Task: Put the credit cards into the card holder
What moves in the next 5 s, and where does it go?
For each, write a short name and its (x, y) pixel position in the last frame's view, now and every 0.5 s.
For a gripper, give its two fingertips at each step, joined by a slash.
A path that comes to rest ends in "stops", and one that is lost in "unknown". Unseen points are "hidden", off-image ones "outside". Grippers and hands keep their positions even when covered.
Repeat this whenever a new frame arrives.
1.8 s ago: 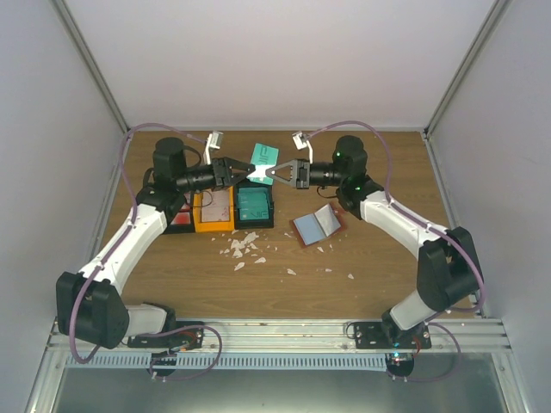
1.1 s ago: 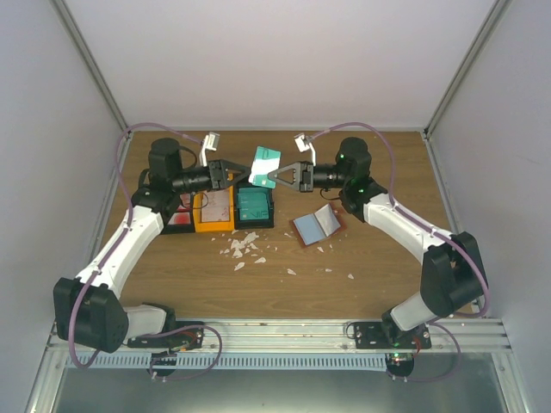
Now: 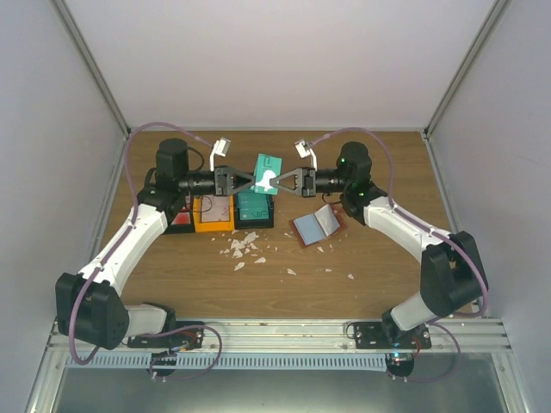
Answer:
teal credit card: (267, 174) (266, 174) (251, 164) (254, 196) (271, 228) (274, 227) (272, 231) (271, 236) (270, 239) stops
teal credit card: (268, 175) (269, 176) (283, 178) (302, 188) (321, 209) (326, 218) (321, 225) (316, 233) (313, 238) (313, 240) (307, 245)
brown card holder with clear sleeves: (318, 226) (318, 226) (318, 226) (318, 226) (318, 226) (316, 226) (311, 231) (306, 237) (303, 241) (302, 242) (298, 245)
robot's left gripper: (254, 179)/(254, 179) (254, 181)/(254, 181) (234, 157)/(234, 157) (234, 183)/(234, 183) (267, 236)/(268, 236) (270, 231)/(270, 231) (266, 235)/(266, 235) (262, 234)/(262, 234) (264, 245)/(265, 245) stops
robot's right gripper: (272, 183)/(272, 182) (273, 185)/(273, 185) (286, 183)/(286, 183) (303, 186)/(303, 186) (323, 217)/(324, 217) (326, 222)/(327, 222) (315, 240)/(316, 240) (313, 232)/(313, 233) (312, 241)/(312, 242) (314, 242)/(314, 243) (307, 249)/(307, 249)

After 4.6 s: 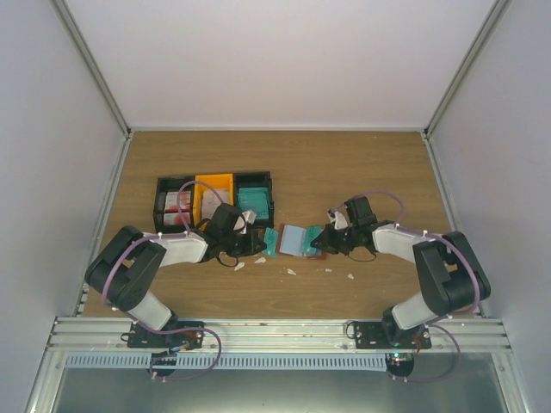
teal credit card: (313, 241) (306, 246) (305, 247) (305, 247) (301, 247) (294, 246) (288, 244) stops
robot's right gripper: (312, 245)/(312, 245) (307, 249)/(307, 250) (307, 251)/(307, 251) (306, 251)/(306, 251) (303, 252)/(303, 252) (296, 252)/(296, 252) (289, 248)/(289, 248) (292, 250)/(292, 250) (288, 248)/(290, 249) (290, 239)/(301, 242) (283, 241)/(292, 242)

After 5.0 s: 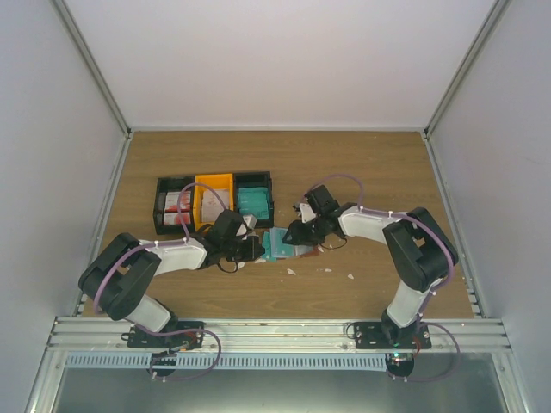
teal credit card: (269, 247) (268, 247) (261, 240) (265, 246) (270, 245) (270, 244) (256, 229) (246, 216) (257, 225) (267, 232) (273, 237)
robot's left gripper: (264, 251)/(264, 251) (264, 251)/(264, 251) (257, 245)/(258, 245) (261, 251)/(261, 251) (265, 249)/(265, 249) (264, 248)/(264, 248) (249, 232)/(249, 232) (241, 223)/(242, 223) (249, 226)/(249, 226) (266, 238)/(267, 238) (275, 242)/(275, 242)
robot's right gripper: (283, 241)/(292, 242) (284, 240)/(295, 240) (286, 238)/(299, 238) (283, 240)/(296, 241) (282, 240)/(293, 239) (280, 239)/(294, 237) (302, 221)/(320, 220) (311, 247)/(323, 246) (315, 248)/(327, 248) (311, 231)/(318, 229) (307, 233)/(319, 231)

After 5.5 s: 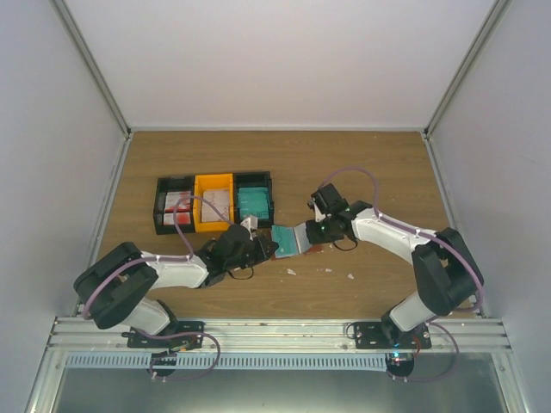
teal credit card: (280, 241) (287, 242) (293, 243) (295, 243) (297, 243) (287, 240) (269, 235) (262, 247) (267, 249) stops
robot's left gripper: (277, 245)/(277, 245) (281, 251)/(281, 251) (290, 248)/(290, 248) (287, 249)/(287, 249) (293, 249)/(293, 249) (291, 245)/(292, 245) (266, 240)/(267, 240) (259, 256)/(259, 256) stops
robot's right gripper: (309, 237)/(314, 236) (315, 251)/(315, 251) (315, 251)/(315, 251) (315, 251)/(315, 251) (315, 251)/(315, 251) (317, 250)/(323, 250) (291, 226)/(310, 223) (277, 251)/(298, 243) (277, 252)/(299, 243) (283, 248)/(304, 241) (290, 248)/(310, 241)

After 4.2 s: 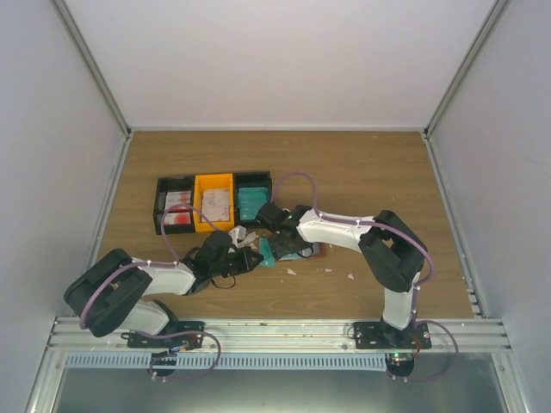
robot's right gripper: (278, 251)/(300, 243) (285, 247)/(305, 240) (290, 248)/(312, 241) (295, 246)/(316, 240) (299, 243)/(318, 238) (304, 245)/(320, 242) (307, 244)/(319, 242) (298, 247)/(316, 245) (290, 247)/(308, 245) (287, 246)/(307, 244) (284, 248)/(307, 243)

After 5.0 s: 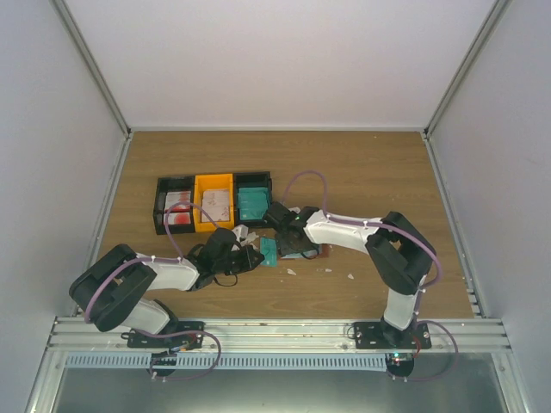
teal credit card: (269, 252) (269, 252) (269, 252) (268, 252) (267, 253) (265, 252) (262, 249) (261, 249) (259, 248) stops
robot's left gripper: (262, 257)/(263, 257) (262, 257)/(262, 257) (262, 257)/(262, 257) (262, 257)/(262, 257) (261, 258)/(261, 258) (259, 257)/(260, 257) (257, 254)/(257, 254) (255, 253)/(255, 253) (254, 252)/(254, 252) stops
robot's right gripper: (285, 247)/(307, 243) (296, 246)/(315, 241) (301, 249)/(323, 242) (301, 249)/(320, 240) (306, 247)/(321, 241) (307, 246)/(320, 241) (313, 244)/(320, 241) (314, 244)/(323, 239) (314, 244)/(323, 234) (312, 240)/(316, 236) (309, 235)/(309, 234)

